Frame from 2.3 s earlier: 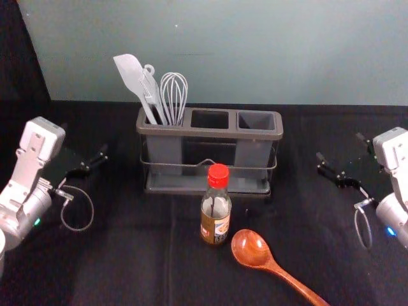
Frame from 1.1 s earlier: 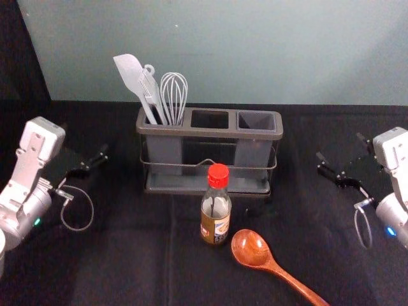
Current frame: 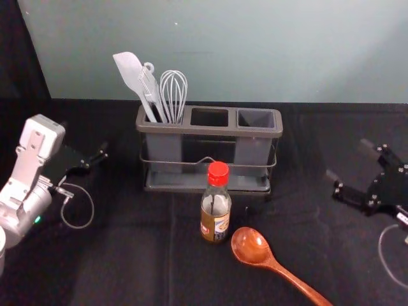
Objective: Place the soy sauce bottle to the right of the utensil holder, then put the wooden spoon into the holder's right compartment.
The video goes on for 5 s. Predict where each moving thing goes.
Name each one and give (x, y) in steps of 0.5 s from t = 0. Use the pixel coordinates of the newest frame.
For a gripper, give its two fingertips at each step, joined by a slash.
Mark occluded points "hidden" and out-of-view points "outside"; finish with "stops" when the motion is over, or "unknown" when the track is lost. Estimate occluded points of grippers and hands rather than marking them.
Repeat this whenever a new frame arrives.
soy sauce bottle with red cap: (216, 205) (216, 205) (216, 205) (216, 205) (216, 205) (216, 205) (216, 205) (220, 195) (234, 162) (249, 128) (308, 126)
robot's right gripper: (325, 179)/(357, 148) (271, 203)/(294, 165) (225, 203)/(246, 164) (206, 196)/(227, 159) (198, 191)/(220, 156) (199, 189)/(220, 156) (204, 181)/(215, 163) (206, 175)/(215, 161) (214, 139)/(224, 124) (243, 94)/(254, 79) (303, 93)/(315, 79)

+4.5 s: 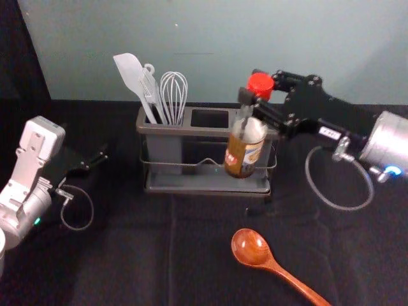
soy sauce bottle with red cap: (249, 128) (308, 126) (326, 130) (331, 134) (316, 138) (302, 143) (295, 145) stops
robot's right gripper: (243, 94)/(254, 79) (303, 93)/(315, 79) (338, 104)/(350, 92) (326, 106)/(338, 96) (302, 110)/(314, 101) (294, 117)/(306, 108) (290, 119)/(301, 110) (290, 120)/(301, 112) (287, 123)/(303, 111) (282, 128)/(310, 106) (282, 127)/(311, 105)

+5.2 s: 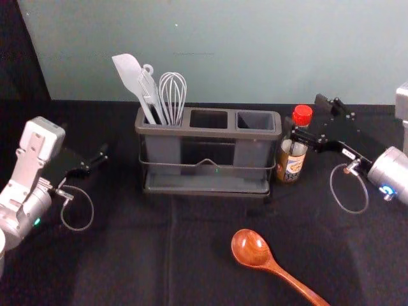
wooden spoon: (275, 268) (275, 268) (275, 268) (275, 268) (275, 268) (275, 268) (275, 268) (275, 268) (275, 268) (276, 250) (278, 226)
robot's right gripper: (286, 122)/(316, 100) (295, 108)/(327, 80) (263, 144)/(289, 105) (235, 224)/(253, 186) (236, 261)/(253, 225) (240, 267)/(258, 231) (240, 266)/(258, 231) (235, 269)/(252, 234) (236, 268)/(252, 234) (236, 266)/(251, 236) (232, 221)/(249, 188)

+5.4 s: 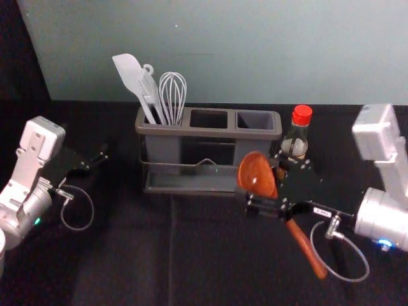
wooden spoon: (279, 208) (286, 140) (272, 80) (259, 68) (246, 56) (244, 61) (249, 78) (255, 94) (259, 105) (257, 113) (253, 119)
robot's right gripper: (237, 193)/(257, 160) (249, 118)/(277, 87) (238, 58)/(269, 29) (219, 26)/outside (211, 25)/outside (207, 34)/(236, 8) (216, 58)/(243, 34) (231, 73)/(257, 48) (240, 89)/(265, 64) (239, 98)/(263, 74) (232, 105)/(257, 80)

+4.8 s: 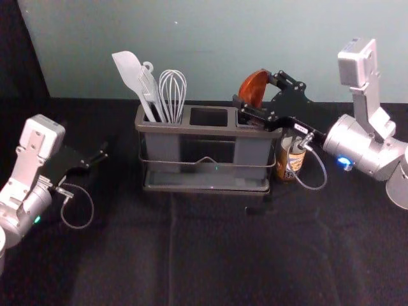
wooden spoon: (254, 117) (251, 120) (245, 120) stops
robot's right gripper: (235, 102)/(259, 78) (232, 106)/(256, 81) (230, 108)/(259, 79) (230, 107)/(259, 77) (245, 84)/(279, 53) (288, 88)/(329, 63) (334, 107)/(378, 90) (348, 129)/(392, 117) (338, 146)/(379, 135) (333, 150)/(373, 139) (322, 157)/(360, 144)

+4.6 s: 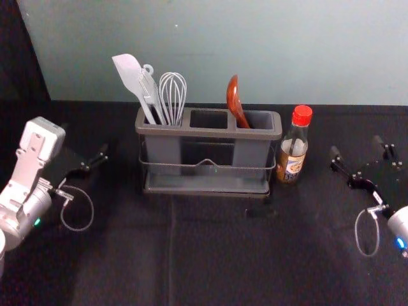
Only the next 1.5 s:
robot's right gripper: (332, 150)/(372, 139) (319, 160)/(357, 147) (310, 170)/(347, 155) (310, 169)/(348, 154)

